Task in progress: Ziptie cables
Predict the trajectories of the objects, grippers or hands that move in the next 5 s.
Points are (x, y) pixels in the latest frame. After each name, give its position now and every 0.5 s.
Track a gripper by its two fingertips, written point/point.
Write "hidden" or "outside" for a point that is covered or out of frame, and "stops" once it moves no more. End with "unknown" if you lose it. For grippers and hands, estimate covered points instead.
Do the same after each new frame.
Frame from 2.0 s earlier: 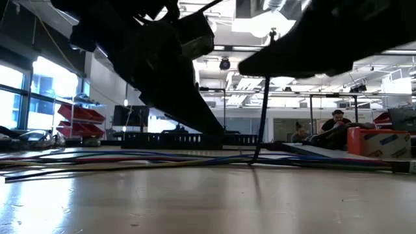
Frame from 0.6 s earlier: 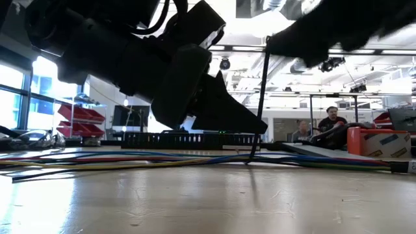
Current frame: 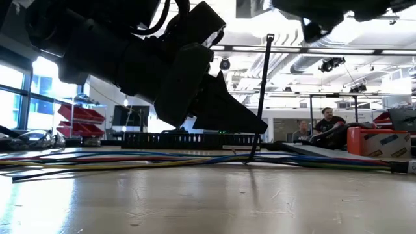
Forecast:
black zip tie: (260, 114) (264, 117) (268, 120) (271, 122) (262, 122) (247, 130) (233, 135) (228, 135) (229, 134) (233, 133) (241, 132)
robot's left gripper: (266, 128)/(266, 128) (266, 128)/(266, 128) (276, 111)/(276, 111) (287, 74)/(287, 74) (286, 77)/(286, 77) (276, 91)/(276, 91) (243, 115)/(243, 115) (245, 109)/(245, 109) (245, 108)/(245, 108) (248, 97)/(248, 97) (253, 101)/(253, 101)
robot's right gripper: outside (255, 45)/(255, 45) (256, 48)/(256, 48) (256, 48)/(256, 48) (258, 2)/(255, 11) (249, 56)/(249, 60) (234, 111)/(240, 114) (228, 138)/(237, 145) (222, 152)/(227, 157) (223, 152)/(223, 152) (225, 127)/(225, 127)

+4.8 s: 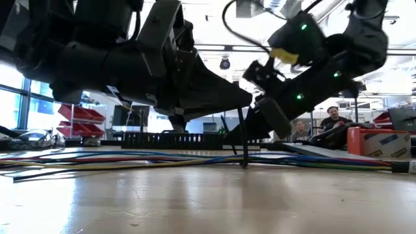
black zip tie: (239, 132) (244, 131) (249, 131) (252, 130) (252, 128) stops
robot's right gripper: (223, 142)/(223, 142) (232, 118)/(232, 118) (237, 119)/(237, 119) (238, 115)/(238, 115) (239, 107)/(239, 107) (238, 110)/(238, 110) (236, 102)/(236, 102) (236, 104)/(236, 104) (244, 110)/(244, 110) (242, 108)/(242, 108) (237, 105)/(237, 105)

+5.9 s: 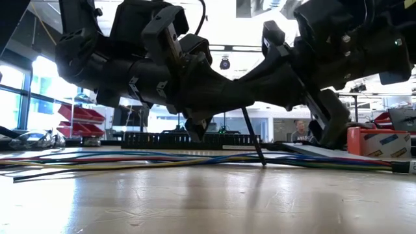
black zip tie: (250, 124) (250, 127) (250, 129) (251, 128) (251, 126) (251, 126) (251, 125) (251, 121) (250, 117) (248, 115) (248, 114)
robot's left gripper: (255, 99)/(255, 99) (254, 104)/(254, 104) (253, 108)/(253, 108) (255, 101)/(255, 101) (255, 103)/(255, 103) (254, 102)/(254, 102) (253, 101)/(253, 101) (254, 95)/(254, 95) (254, 90)/(254, 90) stops
robot's right gripper: (228, 92)/(228, 92) (232, 91)/(232, 91) (234, 105)/(228, 91) (243, 131)/(238, 116) (236, 114)/(236, 113) (235, 111)/(235, 111) (239, 109)/(239, 109) (236, 108)/(236, 108) (233, 101)/(233, 101) (229, 95)/(229, 95) (230, 98)/(230, 98)

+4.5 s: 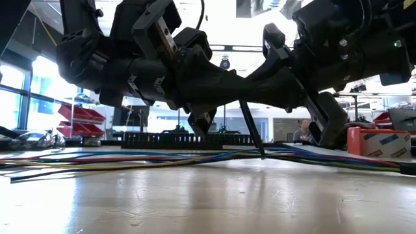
black zip tie: (248, 115) (248, 114) (247, 115) (246, 120) (246, 124) (245, 120) (245, 121) (243, 120) stops
robot's left gripper: (254, 89)/(254, 89) (253, 87)/(253, 87) (253, 91)/(253, 91) (252, 100)/(252, 100) (251, 101)/(251, 101) (253, 96)/(253, 96) (252, 99)/(252, 99) (250, 100)/(250, 100) (237, 122)/(236, 115) (242, 113)/(241, 106) (245, 107)/(244, 107)
robot's right gripper: (229, 95)/(229, 95) (230, 98)/(230, 98) (230, 93)/(230, 93) (227, 90)/(227, 90) (229, 98)/(224, 86) (240, 127)/(232, 108) (231, 113)/(226, 98) (223, 111)/(223, 110) (229, 105)/(229, 105) (230, 105)/(230, 105) (232, 110)/(232, 110)

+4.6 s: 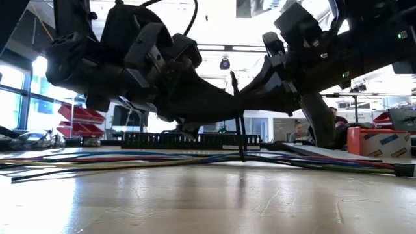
black zip tie: (240, 119) (241, 118) (238, 122) (236, 121) (238, 122) (239, 124) (239, 125) (239, 126) (240, 127) (240, 129) (242, 131)
robot's left gripper: (243, 111)/(243, 107) (245, 104)/(245, 104) (241, 104)/(241, 104) (233, 101)/(233, 100) (229, 107)/(226, 93) (230, 102)/(227, 92) (240, 110)/(238, 100) (240, 102)/(240, 102) (239, 104)/(239, 104) (238, 111)/(238, 111) (236, 115)/(236, 115)

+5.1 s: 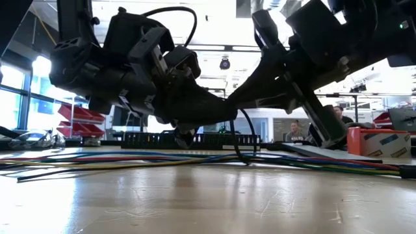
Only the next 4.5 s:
black zip tie: (242, 131) (242, 131) (241, 131) (242, 131) (242, 128) (242, 123) (251, 120) (258, 125) (264, 125) (263, 124)
robot's left gripper: (237, 115)/(237, 115) (237, 115)/(237, 115) (236, 115)/(236, 115) (236, 115)/(236, 115) (235, 114)/(235, 114) (239, 108)/(239, 108) (258, 89)/(258, 89) (263, 111)/(263, 111) stops
robot's right gripper: (226, 104)/(226, 104) (230, 116)/(226, 104) (231, 114)/(231, 114) (227, 105)/(227, 105) (237, 108)/(235, 100) (247, 104)/(254, 104) (264, 93)/(271, 95) (253, 86)/(267, 97) (250, 90)/(265, 102) (241, 91)/(259, 103)

